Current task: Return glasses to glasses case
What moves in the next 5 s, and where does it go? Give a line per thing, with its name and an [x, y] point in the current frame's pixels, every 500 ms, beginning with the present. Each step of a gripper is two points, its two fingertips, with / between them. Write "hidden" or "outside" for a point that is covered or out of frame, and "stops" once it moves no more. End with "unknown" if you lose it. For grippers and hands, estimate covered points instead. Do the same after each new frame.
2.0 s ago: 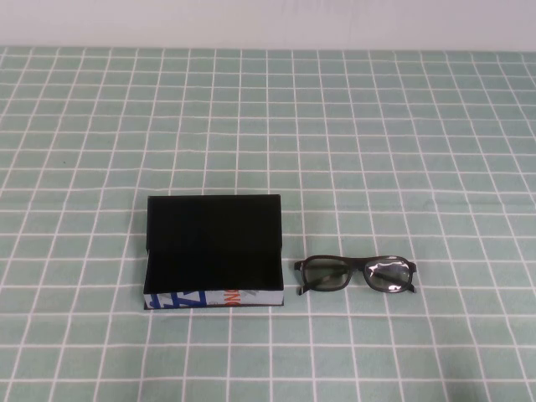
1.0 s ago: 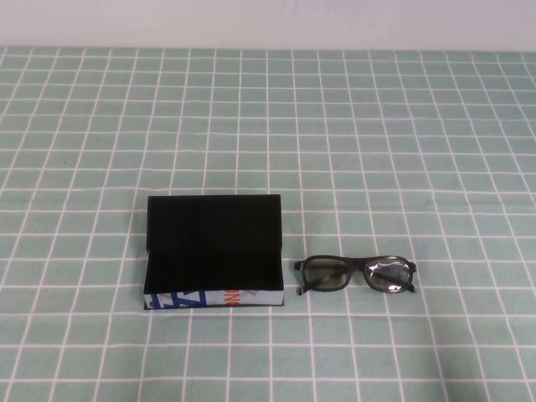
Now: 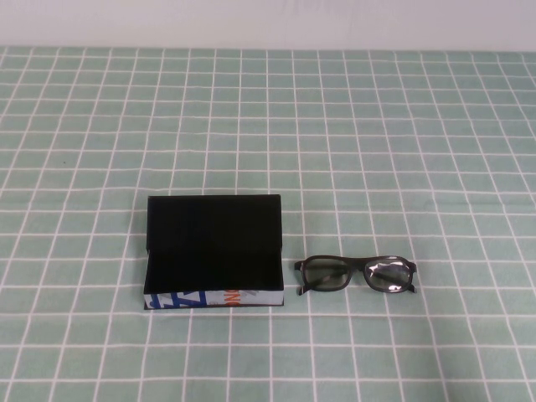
black-framed glasses: [356, 274] [356, 274] [356, 274] [356, 274] [356, 274] [356, 274] [356, 274] [356, 274] [356, 275] [353, 255] [324, 213]
robot's right gripper: outside outside outside outside [458, 175]/[458, 175] [386, 227]/[386, 226] [360, 261]/[363, 243] [351, 267]/[353, 250] [348, 272]/[349, 260] [347, 259]/[347, 258] [322, 199]/[323, 198]

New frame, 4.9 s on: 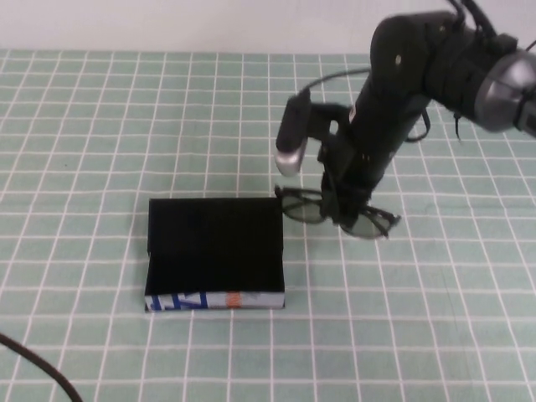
black-framed glasses: [337, 212] [271, 218] [216, 249] [216, 262] [215, 273] stops
robot's left gripper: outside outside outside outside outside [84, 334]/[84, 334] [162, 313]/[162, 313] [171, 321]/[171, 321] [166, 307]/[166, 307] [167, 314]/[167, 314] [172, 306]/[172, 306]
robot's right gripper: [329, 209]/[329, 208] [268, 213]/[269, 212] [210, 243]/[210, 242] [214, 252]/[215, 251] [210, 249]/[211, 240] [216, 173]/[216, 173] [237, 150]/[237, 150] [276, 155]/[276, 155] [266, 193]/[266, 193] [258, 201]/[258, 201] [254, 189]/[254, 189]

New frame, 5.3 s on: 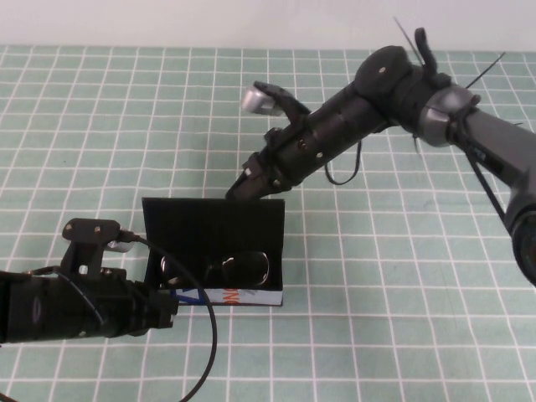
black glasses case with printed side: [214, 252] [213, 260] [211, 274] stops
robot's left gripper: [173, 306]/[173, 306] [174, 306]/[174, 306] [180, 306]/[180, 306] [192, 297]/[192, 297] [208, 299]/[208, 299] [84, 363]/[84, 363] outside outside outside outside outside
robot's right gripper: [233, 200]/[234, 200] [236, 216]/[236, 216] [230, 256]/[230, 256] [232, 263]/[232, 263] [231, 224]/[231, 224] [230, 121]/[230, 121] [367, 130]/[367, 130] [520, 242]/[520, 241] outside [520, 362]/[520, 362] [519, 364]/[519, 364]

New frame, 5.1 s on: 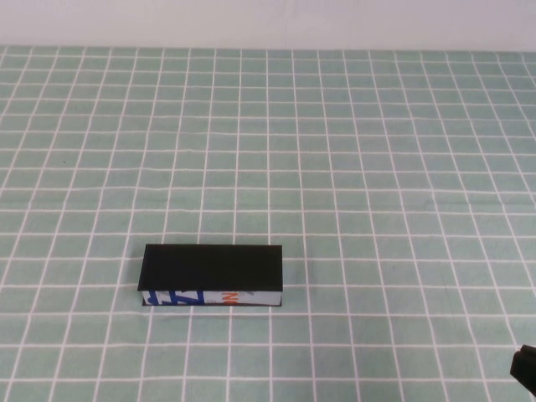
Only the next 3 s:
robot's right gripper: [519, 364]/[519, 364] [515, 376]/[515, 376] [515, 376]/[515, 376] [515, 377]/[515, 377] outside outside outside

